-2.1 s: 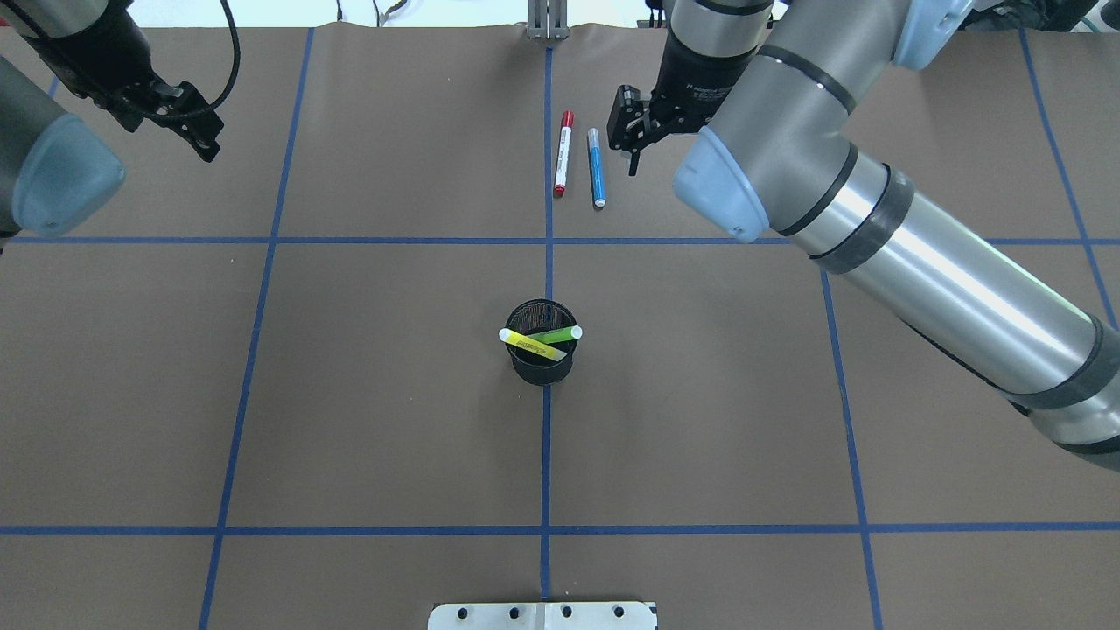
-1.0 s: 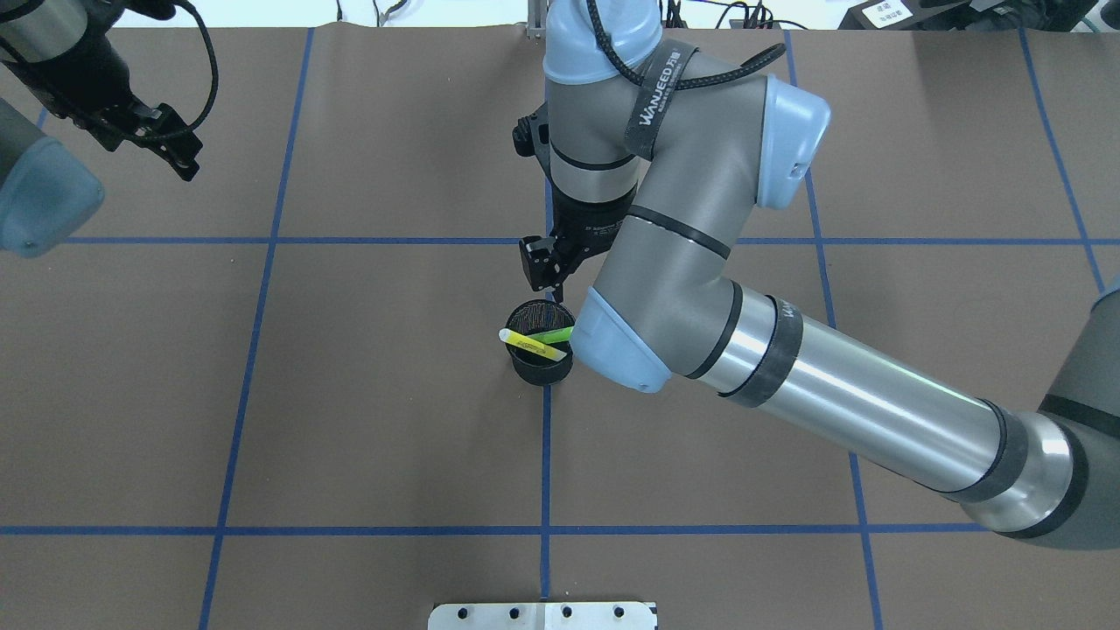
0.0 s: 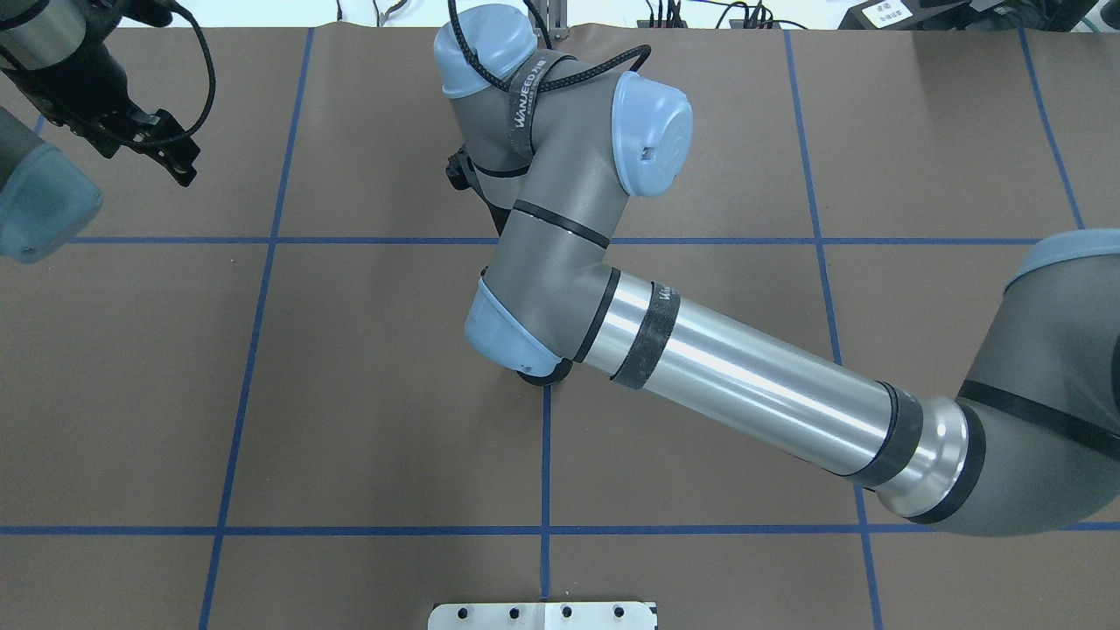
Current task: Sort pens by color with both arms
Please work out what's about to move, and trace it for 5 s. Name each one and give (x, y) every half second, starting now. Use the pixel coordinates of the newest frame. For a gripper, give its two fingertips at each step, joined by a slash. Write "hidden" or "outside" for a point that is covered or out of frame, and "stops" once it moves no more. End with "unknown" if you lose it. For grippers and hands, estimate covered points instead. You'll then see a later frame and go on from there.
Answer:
robot's right gripper: (546, 307)/(568, 293) (553, 326)/(578, 309) (562, 333)/(586, 316) (561, 340)/(582, 324) (563, 339)/(578, 328) (563, 338)/(575, 330) (567, 336)/(579, 327) (591, 295)/(604, 287) (599, 231)/(614, 225) (562, 162)/(578, 161) (546, 130)/(559, 132)

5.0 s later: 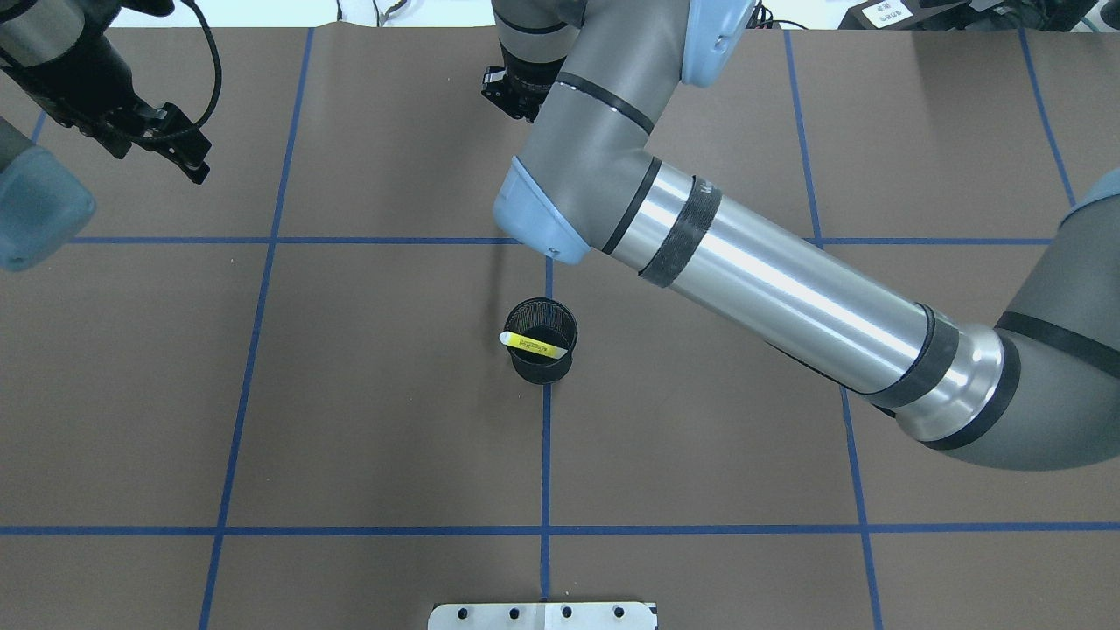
robot's left gripper: (128, 152)/(201, 176) (130, 149)/(202, 174) (131, 151)/(202, 176) (132, 155)/(203, 179) (132, 154)/(204, 178) (132, 153)/(204, 177) (156, 157)/(232, 173) (243, 180)/(315, 199) (316, 229)/(384, 254) (370, 236)/(437, 267) (410, 235)/(469, 281)
robot's right gripper: (545, 130)/(559, 132) (539, 146)/(551, 149) (513, 165)/(524, 168) (517, 161)/(528, 164) (510, 155)/(534, 163) (489, 143)/(547, 156) (517, 108)/(579, 114) (608, 84)/(673, 85) (701, 77)/(767, 76) (775, 72)/(842, 67) (850, 80)/(915, 73)

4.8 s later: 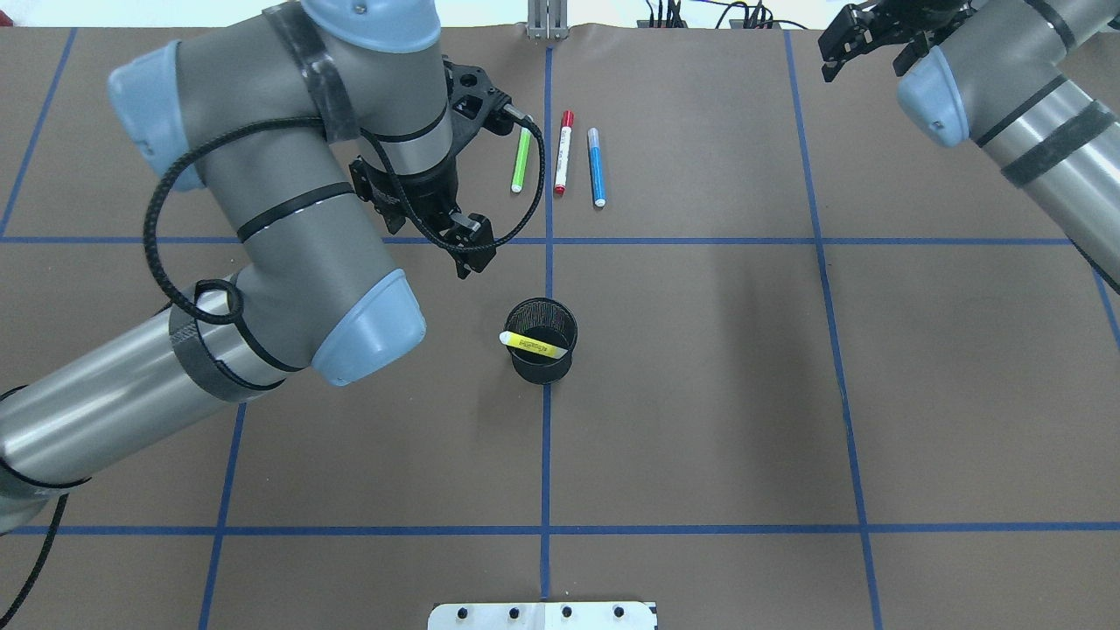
robot's left gripper: (401, 230)/(463, 271) (442, 255)/(494, 306) (480, 260)/(528, 312) (490, 289)/(537, 340) (495, 313)/(536, 359) (492, 320)/(528, 360) (486, 323)/(520, 362) (487, 328)/(516, 360) (490, 333)/(516, 362) (493, 336)/(517, 364) (498, 343)/(511, 358)
robot's right gripper: (828, 77)/(894, 71) (869, 82)/(934, 74) stops

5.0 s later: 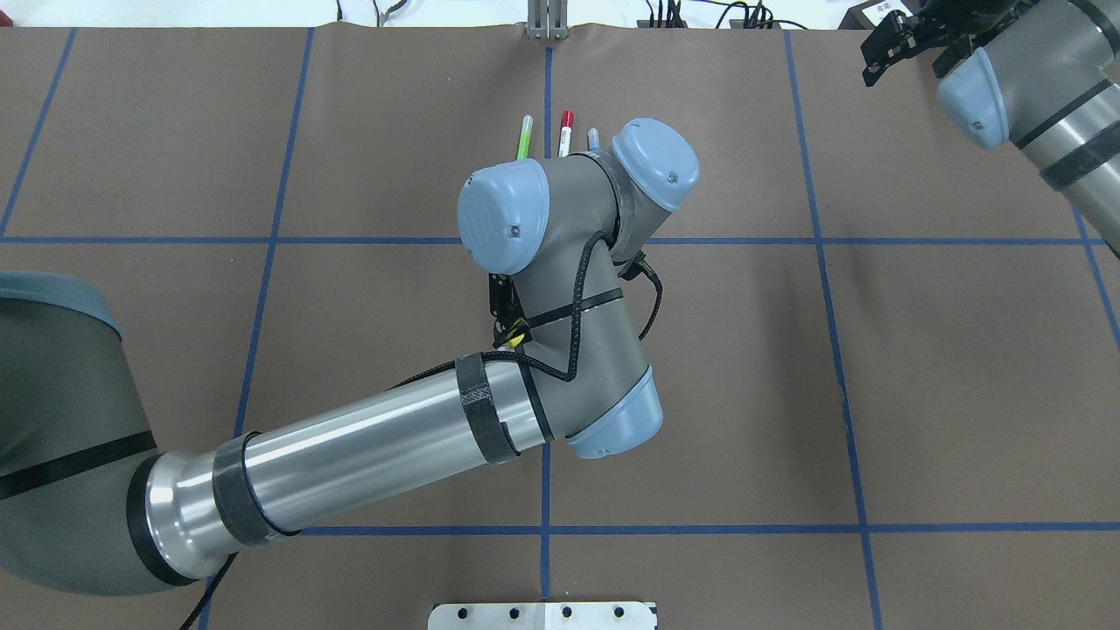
yellow marker: (521, 338) (525, 331) hidden hidden (467, 161) (471, 150) (476, 131) (478, 114) (481, 105) (488, 117) (489, 124)
robot's left gripper: (498, 343)/(512, 358) (505, 340)/(514, 351) (494, 320)/(504, 331) (466, 251)/(480, 262) (450, 194)/(467, 200) (462, 168)/(477, 170) (476, 141)/(490, 141) (476, 114)/(489, 114) (474, 118)/(486, 119) (475, 142)/(487, 145) (474, 145)/(485, 148)

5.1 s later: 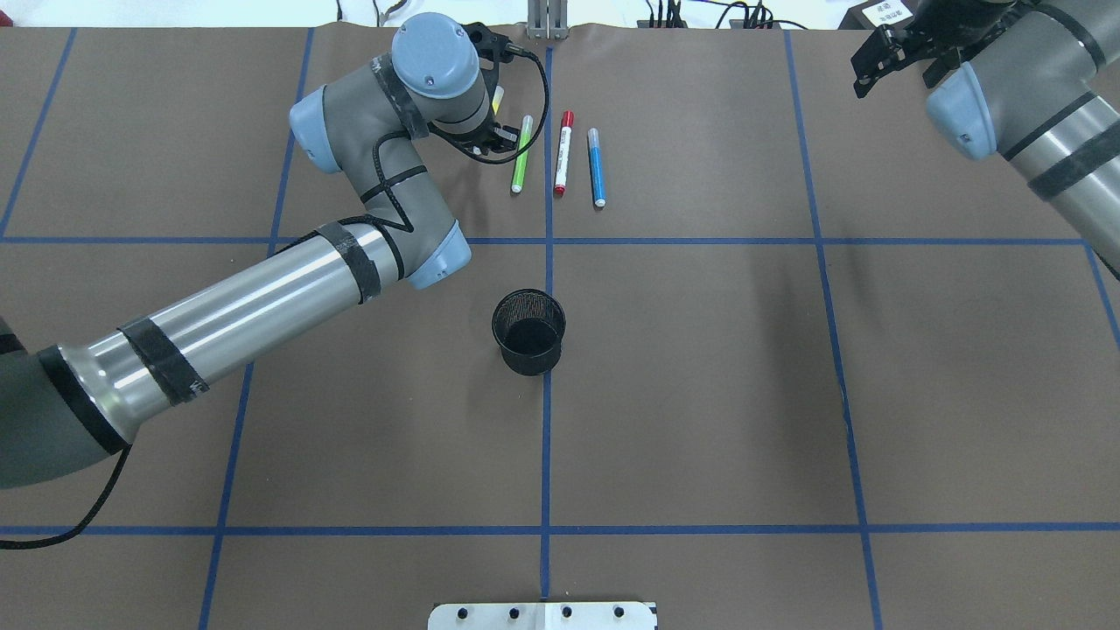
robot's left gripper: (474, 145)/(485, 148) (465, 144)/(492, 152) (453, 135)/(505, 149) (424, 114)/(482, 127) (327, 93)/(388, 103) (152, 53)/(217, 70) outside/(52, 51) outside outside outside outside
robot's right gripper: (859, 92)/(924, 83) (859, 92)/(923, 83) (858, 91)/(922, 82) (869, 85)/(934, 74) (950, 67)/(1015, 53) (1043, 76)/(1110, 59) outside outside outside outside outside

